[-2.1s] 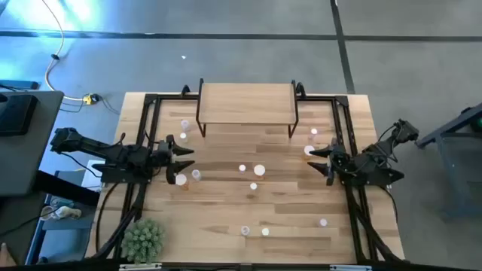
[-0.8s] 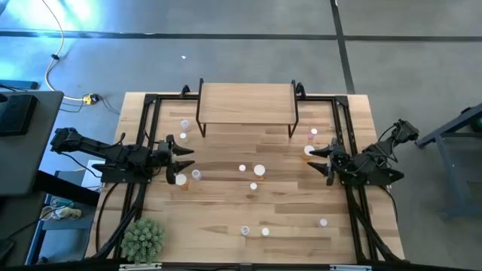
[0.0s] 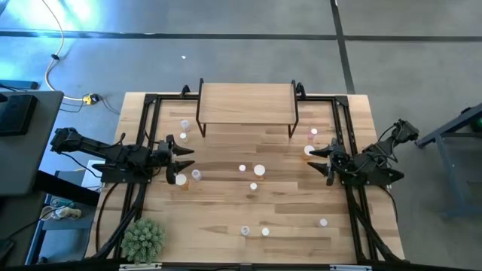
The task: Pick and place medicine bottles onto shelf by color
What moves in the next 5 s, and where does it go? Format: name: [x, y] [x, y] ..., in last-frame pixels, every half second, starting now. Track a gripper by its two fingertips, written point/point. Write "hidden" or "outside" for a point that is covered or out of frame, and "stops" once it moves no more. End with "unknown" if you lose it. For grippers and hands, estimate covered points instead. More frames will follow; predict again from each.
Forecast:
robot's right gripper: [307, 163]/[309, 153] [307, 163]/[309, 153] [307, 162]/[309, 152] [307, 163]/[309, 153] [307, 166]/[309, 151] [314, 151]/[316, 136] [311, 142]/[317, 127] [295, 151]/[300, 136] [276, 168]/[278, 152] [264, 173]/[266, 158] [258, 177]/[260, 162]

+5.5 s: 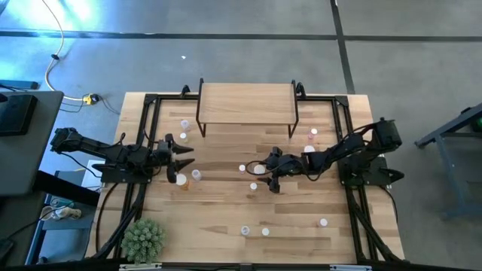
orange medicine bottle with white cap: [259, 172] [259, 172] [258, 166] [265, 136] [279, 97] [281, 87] [278, 90] stops
robot's right gripper: [257, 179]/[258, 165] [257, 176]/[258, 167] [255, 173]/[256, 164] [261, 138]/[264, 130] [276, 96]/[282, 89] [275, 91]/[281, 86] [273, 93]/[280, 89] [273, 94]/[281, 89] [273, 93]/[283, 86] [276, 91]/[286, 83] [274, 115]/[282, 104]

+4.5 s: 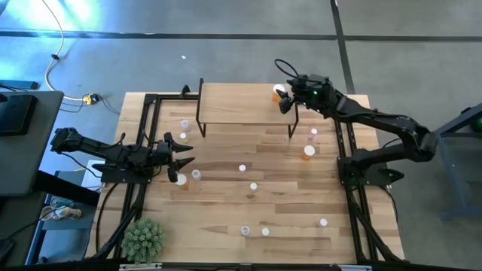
white medicine bottle: [197, 175] [197, 175] [197, 175] [197, 175] [197, 175] [197, 175] [197, 175] [200, 171] [202, 141] [202, 94] [206, 80]
robot's left gripper: [194, 149]/[195, 158] [193, 148]/[195, 159] [193, 145]/[195, 156] [198, 157]/[198, 169] [200, 165]/[201, 176] [199, 168]/[200, 179] [197, 170]/[199, 179] [199, 172]/[200, 178] [214, 142]/[215, 149] [203, 88]/[207, 94] [208, 74]/[213, 79]
robot's right gripper: [276, 91]/[286, 83] [274, 115]/[282, 104] [273, 120]/[280, 109] stops

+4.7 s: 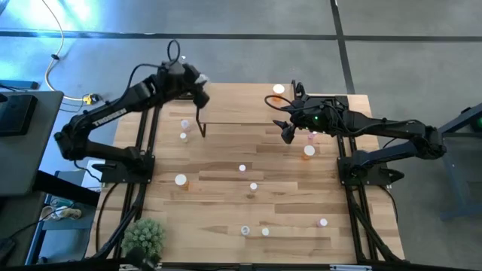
white medicine bottle: [202, 79] [209, 81] [212, 86] [214, 91] stops
robot's left gripper: [201, 75]/[206, 81] [212, 81]/[216, 86] [213, 89]/[217, 94] [213, 90]/[218, 94] [211, 87]/[217, 93] [212, 81]/[218, 89] [209, 86]/[215, 95] [220, 121]/[223, 131] [226, 144]/[228, 154] [222, 137]/[227, 146] [222, 137]/[227, 146]
robot's right gripper: [273, 121]/[280, 109] [273, 121]/[281, 110] [274, 122]/[282, 111] [275, 122]/[282, 111] [275, 123]/[282, 112] [275, 123]/[282, 112] [272, 132]/[277, 120] [269, 149]/[270, 136] [253, 167]/[252, 153] [242, 176]/[240, 163] [242, 177]/[240, 164]

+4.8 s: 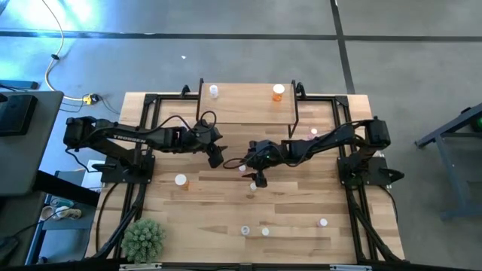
small pink bottle with white cap: [242, 169] [242, 169] [242, 169] [243, 162] [244, 155] [252, 109] [262, 83] [260, 84] [257, 90] stops
robot's right gripper: [242, 177]/[240, 164] [241, 174]/[240, 161] [241, 173]/[240, 165] [241, 171]/[240, 166] [241, 157]/[241, 152] [249, 111]/[251, 105] [260, 82]/[263, 77] [258, 89]/[261, 85] [255, 93]/[258, 89] stops

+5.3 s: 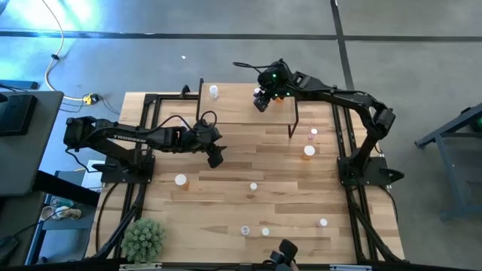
robot's left gripper: [222, 137]/[226, 146] [222, 137]/[226, 146] [222, 138]/[226, 147] [222, 138]/[226, 147] [229, 151]/[231, 161] [239, 165]/[238, 177] [248, 172]/[247, 185] [254, 179]/[252, 192] [255, 179]/[254, 193] [257, 180]/[256, 193] [257, 184]/[256, 191]
robot's right gripper: [254, 96]/[259, 90] [255, 93]/[260, 87] [262, 115]/[265, 107] [272, 139]/[274, 131] [274, 157]/[276, 149] [272, 168]/[274, 160] stops

